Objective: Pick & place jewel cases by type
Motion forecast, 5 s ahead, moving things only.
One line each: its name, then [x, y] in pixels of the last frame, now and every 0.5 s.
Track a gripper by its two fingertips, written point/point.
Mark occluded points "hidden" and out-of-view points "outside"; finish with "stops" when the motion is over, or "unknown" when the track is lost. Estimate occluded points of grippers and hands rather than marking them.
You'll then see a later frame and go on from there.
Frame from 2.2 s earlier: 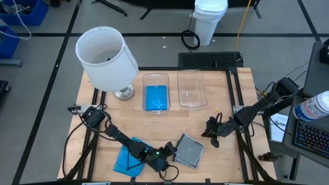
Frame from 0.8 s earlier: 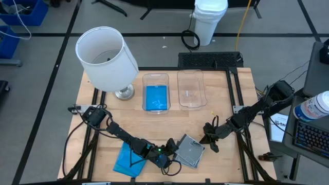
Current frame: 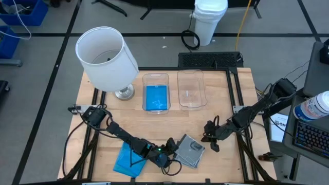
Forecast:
gray CD jewel case: [190, 150] [189, 150] [189, 150] [189, 152] [189, 153] [189, 153] [188, 153] [185, 149] [182, 144] [178, 139] [176, 129]
gray CD jewel case: [188, 153] [188, 153] [188, 153] [187, 155] [186, 156] [186, 157] [185, 159] [183, 161] stops
robot's left gripper: [178, 148]/[175, 151] [178, 147]/[175, 151] [178, 147]/[174, 151] [178, 146]/[174, 150] [178, 147]/[174, 150] [177, 149]/[174, 151] [175, 149]/[174, 150] [173, 145]/[172, 146] [170, 140]/[170, 140] [165, 137]/[165, 137] [159, 122]/[159, 122]
robot's right gripper: [201, 142]/[201, 142] [199, 145]/[199, 145] [200, 145]/[200, 145] [199, 149]/[199, 149] [198, 149]/[198, 149] [198, 149]/[198, 149] [197, 148]/[197, 148] [196, 145]/[196, 145] [194, 141]/[194, 141] [195, 134]/[195, 134] [199, 129]/[199, 128]

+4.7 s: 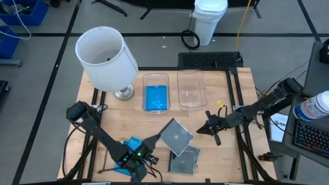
gray CD jewel case: [176, 137] [175, 124] [175, 121] [175, 119] [175, 118] [175, 117] [175, 114] [175, 112] stops
robot's left gripper: [161, 132]/[161, 133] [160, 119]/[160, 120] [161, 118]/[160, 118] [161, 116]/[161, 116] [161, 115]/[161, 115] [162, 114]/[161, 115] [163, 112]/[162, 112] [162, 107]/[162, 108] [162, 109]/[162, 110] stops
robot's right gripper: [197, 132]/[197, 132] [200, 126]/[198, 123] [196, 117]/[194, 113] [193, 118]/[191, 117] [189, 115]/[188, 115] [191, 118]/[190, 117] [190, 117]/[190, 117] [191, 121]/[190, 120] [188, 113]/[187, 112] [189, 114]/[187, 112] [188, 111]/[187, 110]

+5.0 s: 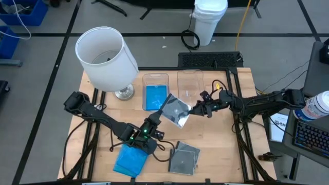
gray CD jewel case: [176, 111] [177, 112] [177, 112] [177, 112] [177, 115] [178, 117] [181, 105] [188, 90] [192, 83] [193, 85] [192, 90]
robot's left gripper: [163, 110]/[162, 110] [164, 110]/[163, 111] [164, 110]/[163, 111] [163, 107]/[161, 110] [158, 106]/[159, 112] [156, 136]/[154, 143] [157, 140]/[157, 140] [158, 135]/[158, 135] [158, 137]/[157, 137] stops
robot's right gripper: [188, 111]/[187, 110] [188, 110]/[187, 109] [189, 112]/[188, 111] [188, 112]/[188, 111] [189, 114]/[189, 114] [189, 114]/[189, 114] [192, 101]/[192, 100] [204, 78]/[204, 77] [200, 81]/[200, 80] [201, 80]/[201, 80] [200, 85]/[200, 85]

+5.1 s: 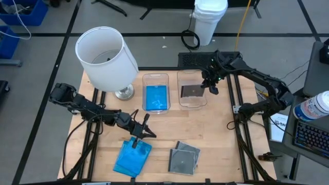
gray CD jewel case: [192, 91] [191, 96] [192, 99] [191, 98] [191, 97] [191, 94] [190, 97] stops
robot's left gripper: [157, 137]/[157, 138] [158, 137]/[157, 138] [158, 137]/[157, 138] [158, 137]/[157, 138] [158, 137]/[157, 138] [158, 137]/[157, 138] [158, 137]/[157, 138] [158, 135]/[158, 136] [165, 162]/[164, 163] [178, 168]/[177, 169] [174, 166]/[174, 167]
robot's right gripper: [200, 86]/[200, 85] [198, 91]/[198, 91] [199, 93]/[199, 93] [200, 94]/[199, 93] [200, 91]/[200, 89] [199, 87]/[199, 83] [197, 85]/[197, 80] [191, 99]/[191, 98] [200, 137]/[200, 137] [204, 151]/[204, 151] [202, 154]/[202, 154]

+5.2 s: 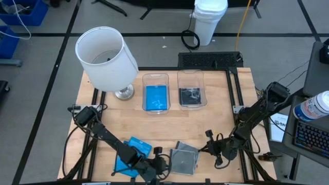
gray CD jewel case: [187, 154] [187, 154] [187, 154] [186, 154] [186, 154] [185, 153] [185, 149] [182, 148] stops
robot's left gripper: [170, 168]/[170, 169] [166, 165]/[166, 166] [168, 161]/[168, 162] [173, 153]/[174, 155] [175, 149]/[175, 151] [175, 148]/[175, 149] [174, 146]/[174, 147] [148, 150]/[148, 151] [127, 165]/[127, 166] [129, 170]/[129, 172] [125, 162]/[123, 174]
robot's right gripper: [200, 152]/[200, 151] [207, 160]/[207, 160] [204, 162]/[204, 162] [200, 157]/[200, 157] [197, 153]/[197, 153] [195, 148]/[195, 148] [196, 148]/[196, 148] [199, 156]/[199, 156] [188, 165]/[188, 165] [169, 163]/[169, 163] [158, 151]/[157, 146]

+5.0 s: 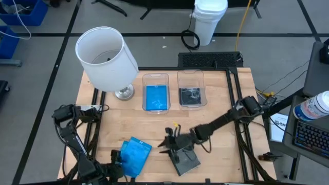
robot's left gripper: [125, 162]/[123, 174] [122, 162]/[118, 172] [123, 163]/[119, 170] [125, 161]/[121, 168] [127, 161]/[124, 168] [127, 158]/[125, 166] [127, 158]/[125, 166] [129, 157]/[127, 165] [132, 156]/[129, 163] [131, 157]/[129, 164] [127, 163]/[124, 171]
robot's right gripper: [158, 151]/[157, 146] [154, 141]/[155, 137] [152, 146]/[153, 142] [151, 143]/[153, 140] [152, 147]/[154, 143] [152, 144]/[154, 141] [153, 143]/[155, 139] [152, 145]/[154, 141] [150, 147]/[151, 144] [147, 146]/[147, 145] [145, 144]/[145, 143]

